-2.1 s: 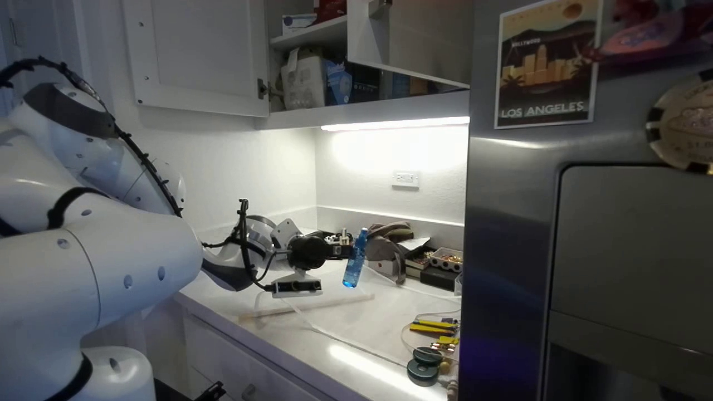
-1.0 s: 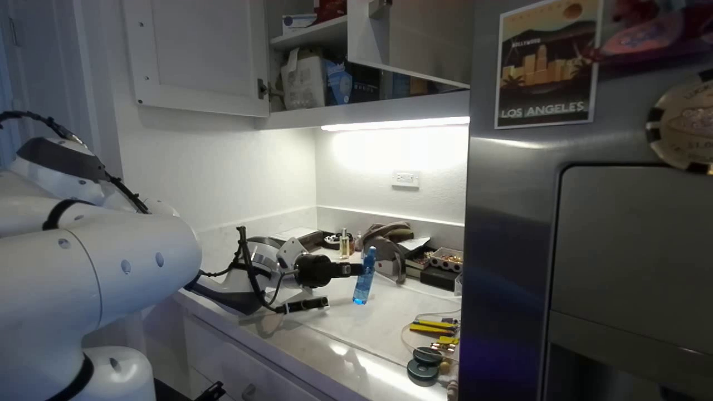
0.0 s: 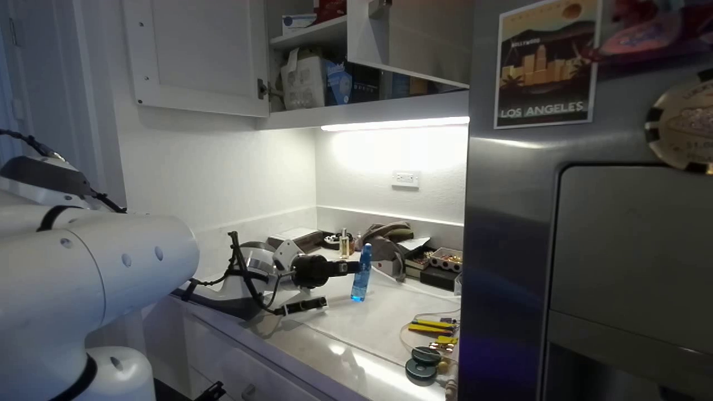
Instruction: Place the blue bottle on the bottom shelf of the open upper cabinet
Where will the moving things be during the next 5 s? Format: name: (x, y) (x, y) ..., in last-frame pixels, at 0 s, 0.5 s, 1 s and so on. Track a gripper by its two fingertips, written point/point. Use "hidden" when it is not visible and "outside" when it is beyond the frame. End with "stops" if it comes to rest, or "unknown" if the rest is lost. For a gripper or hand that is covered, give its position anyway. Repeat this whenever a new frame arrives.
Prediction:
blue bottle: (362, 275) (360, 277) (359, 278) (354, 323) (362, 324) stops
gripper: (358, 267)/(367, 266) (357, 268)/(365, 268) (355, 270)/(364, 269) (346, 272)/(366, 270) (341, 278)/(366, 275) (352, 251)/(376, 253) (361, 215)/(383, 222) (361, 223)/(376, 232) (360, 222)/(369, 232) (349, 222)/(349, 232) (338, 224)/(327, 240)

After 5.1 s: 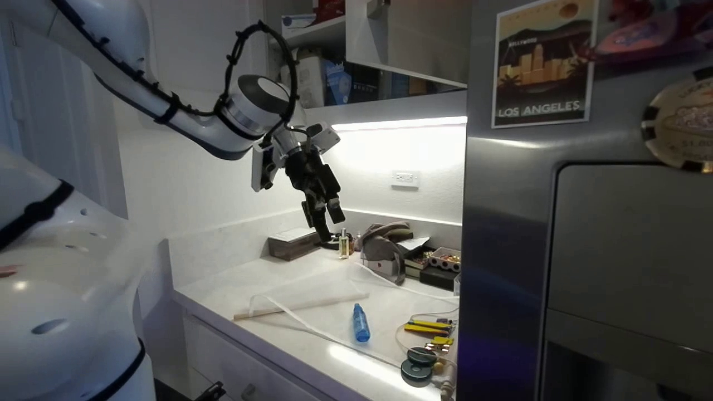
gripper: (341, 223)/(328, 241) (352, 235)/(330, 248) (353, 253)/(328, 261) (353, 253)/(327, 262) (365, 260)/(338, 271) (383, 280)/(352, 290) (364, 280)/(333, 288) (363, 283)/(331, 292) (366, 290)/(334, 302) (366, 291)/(334, 304) (371, 299)/(339, 312)

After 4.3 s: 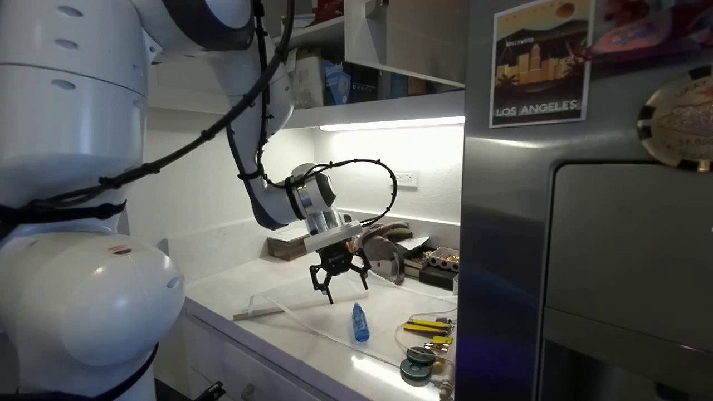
blue bottle: (361, 324) (361, 324) (361, 324) (361, 324) (361, 324) (361, 324) (361, 324) (362, 323) (361, 320) (356, 308) (352, 295)
gripper: (365, 289)/(334, 302) (369, 298)/(337, 310) (373, 303)/(341, 314) (375, 304)/(342, 313) (380, 304)/(347, 311) (367, 301)/(342, 306) (365, 306)/(347, 310) (364, 311)/(354, 313) (364, 311)/(355, 312) (362, 288)/(353, 290) (362, 277)/(354, 278)

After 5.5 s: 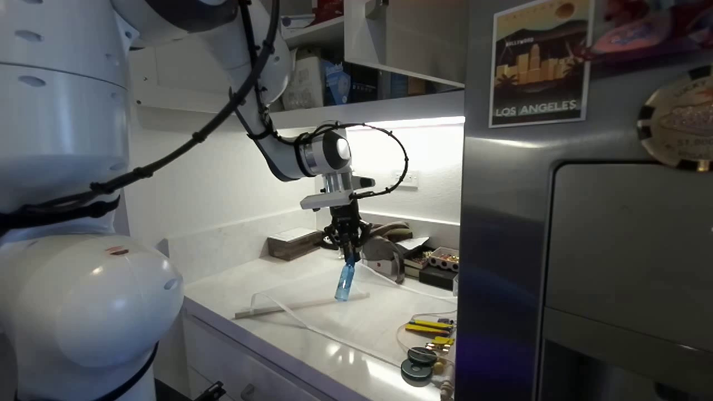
blue bottle: (345, 280) (339, 258) (341, 261) (344, 269) (346, 283) (350, 282) (354, 283) (351, 303) stops
gripper: (358, 261)/(350, 261) (350, 239)/(343, 239) (348, 229)/(342, 229) (355, 249)/(350, 248) (355, 260)/(352, 257) (359, 253)/(357, 249) (355, 265)/(354, 261) (353, 282)/(352, 278) (353, 285)/(352, 281) (352, 293)/(349, 281) (351, 296)/(346, 282)

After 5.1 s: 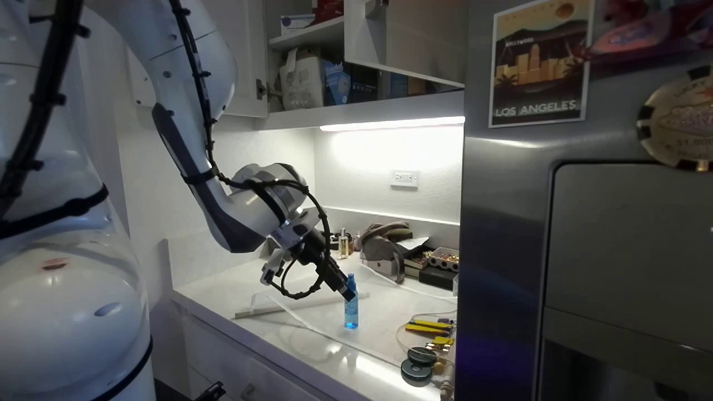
blue bottle: (351, 304) (351, 304) (351, 304) (351, 304) (351, 304) (351, 304) (351, 304) (354, 307) (355, 307) (362, 282) (357, 239)
gripper: (351, 296)/(345, 283) (346, 294)/(333, 284) (346, 304)/(328, 298) (351, 312)/(332, 307) (361, 310)/(342, 304) (363, 308)/(345, 301) (365, 308)/(348, 301) (359, 310)/(352, 307) (360, 311)/(354, 308) (371, 294)/(364, 291) (362, 241)/(356, 239)

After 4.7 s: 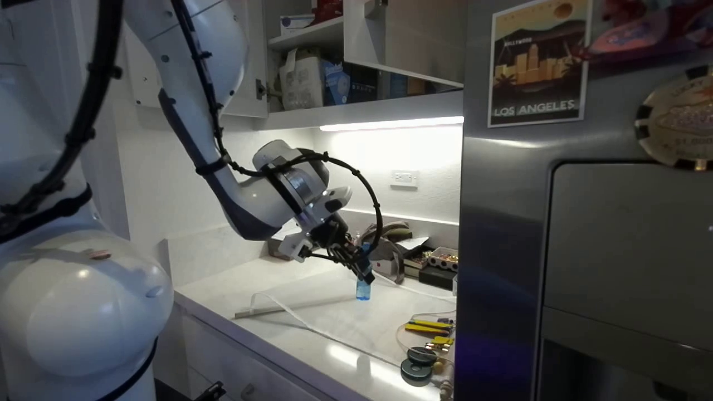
blue bottle: (364, 274) (353, 221) (344, 171) (348, 139) (352, 110) (357, 97) (361, 87) stops
gripper: (370, 280)/(363, 277) (358, 222)/(351, 220) (350, 173)/(343, 173) (354, 137)/(346, 138) (358, 112)/(351, 113) (366, 94)/(359, 95) (367, 86)/(361, 88) (369, 81)/(363, 83) (372, 91)/(366, 92) (375, 91)/(369, 92) (379, 93)/(365, 96)

